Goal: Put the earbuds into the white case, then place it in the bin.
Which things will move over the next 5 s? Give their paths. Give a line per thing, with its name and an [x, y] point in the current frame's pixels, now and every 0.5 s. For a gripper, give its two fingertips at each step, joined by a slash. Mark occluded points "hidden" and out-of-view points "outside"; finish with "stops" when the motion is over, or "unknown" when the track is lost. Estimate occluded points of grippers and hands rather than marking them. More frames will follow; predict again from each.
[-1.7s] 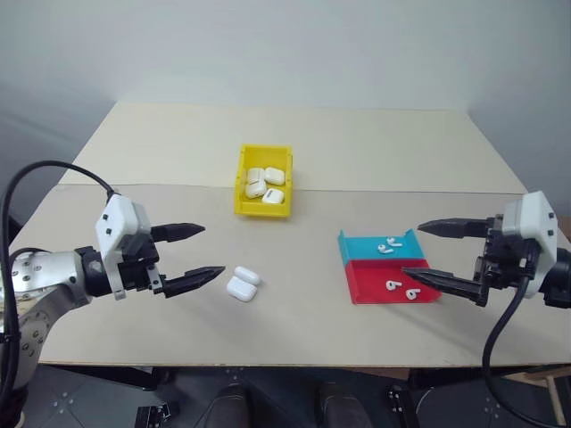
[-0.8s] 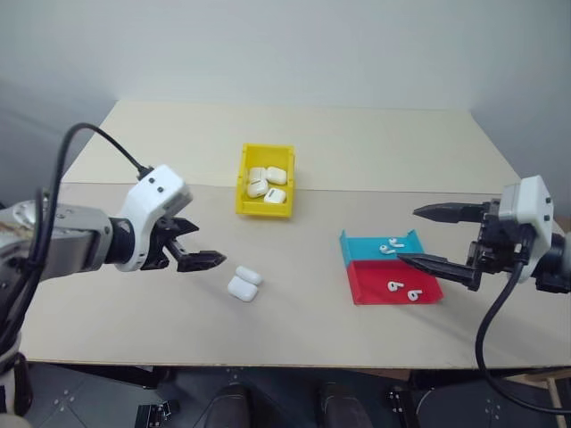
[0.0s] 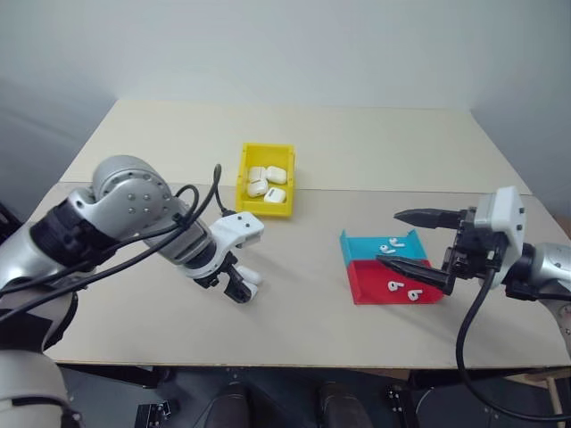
white earbud charging case: [244, 284] [244, 284] [244, 284] [245, 281] [240, 261] [242, 219] [277, 223] [311, 228] [328, 232] [323, 237] [321, 238]
left gripper: [237, 261]/[250, 298] [237, 267]/[253, 297] [237, 271]/[254, 297] [238, 273]/[253, 296] [233, 257]/[249, 274] [235, 216]/[259, 235] [275, 214]/[292, 246] [314, 212]/[325, 257] [334, 213]/[341, 265] [327, 217]/[336, 268] [325, 219]/[336, 270]
right gripper: [393, 216]/[376, 257] [390, 222]/[371, 262] [384, 227]/[365, 266] [380, 230]/[361, 268] [381, 226]/[362, 265] [386, 220]/[368, 258] [398, 239]/[385, 272] [410, 259]/[402, 287] [412, 271]/[407, 292] [400, 274]/[397, 289] [395, 278]/[394, 291]

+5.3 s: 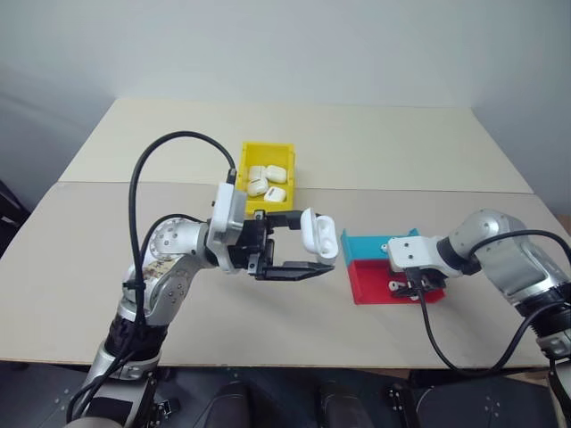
white earbud charging case: [319, 235] [325, 228] [332, 219] [343, 215] [344, 214] [344, 217] [338, 207] [333, 208] [329, 211] [326, 210] [324, 209]
white earbud: [393, 285] [394, 248] [394, 200] [377, 173] [344, 193] [347, 208] [342, 198] [337, 199] [332, 201] [330, 199] [327, 198]
left gripper: [324, 217]/[335, 267] [329, 211]/[339, 261] [336, 203]/[345, 252] [345, 201]/[353, 247] [346, 200]/[355, 246] [346, 203]/[353, 250] [341, 195]/[350, 238] [336, 196]/[345, 240] [332, 199]/[341, 240] [330, 197]/[340, 239] [328, 196]/[338, 239]
right gripper: [393, 281]/[393, 292] [393, 242]/[391, 253] [392, 193]/[389, 204] [373, 164]/[368, 176] [344, 184]/[338, 196] [349, 188]/[343, 213] [365, 176]/[357, 221] [387, 205]/[388, 240] [384, 232]/[388, 248] [380, 237]/[383, 250] [377, 240]/[380, 250]

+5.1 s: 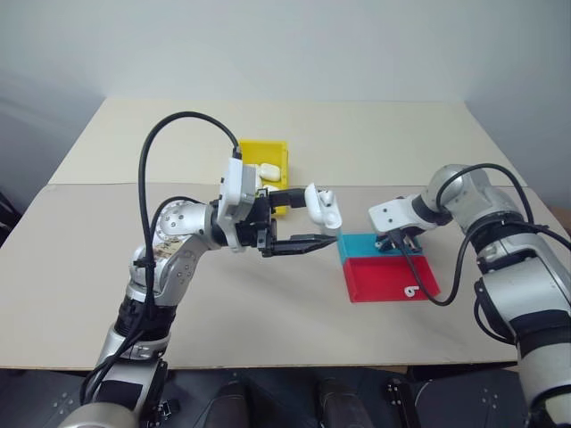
white earbud charging case: [324, 209] [322, 206] [332, 199] [339, 197] [337, 196] [336, 197] [347, 204] [357, 212] [349, 200] [312, 169] [283, 139]
white earbud: [327, 198] [326, 194] [336, 188] [343, 187] [342, 187] [341, 188] [352, 195] [362, 202] hidden hidden hidden
white earbud: [381, 246] [382, 213] [372, 179] [361, 174] [351, 191] [344, 205] [355, 211] [365, 217] hidden hidden hidden
left gripper: [327, 196]/[337, 239] [326, 193]/[336, 235] [335, 187]/[345, 229] [341, 186]/[350, 228] [340, 186]/[348, 228] [339, 186]/[348, 228] [349, 192]/[357, 233] [360, 198]/[367, 238] [346, 186]/[356, 220] [304, 164]/[323, 183] [271, 141]/[295, 147]
right gripper: [377, 240]/[379, 250] [381, 207]/[380, 218] [373, 171]/[368, 183] [362, 164]/[357, 179] [353, 178]/[348, 202] [346, 191]/[344, 221] [336, 194]/[336, 214] [327, 197]/[328, 206] [345, 192]/[346, 197] [361, 188]/[362, 191] [371, 185]/[371, 189]

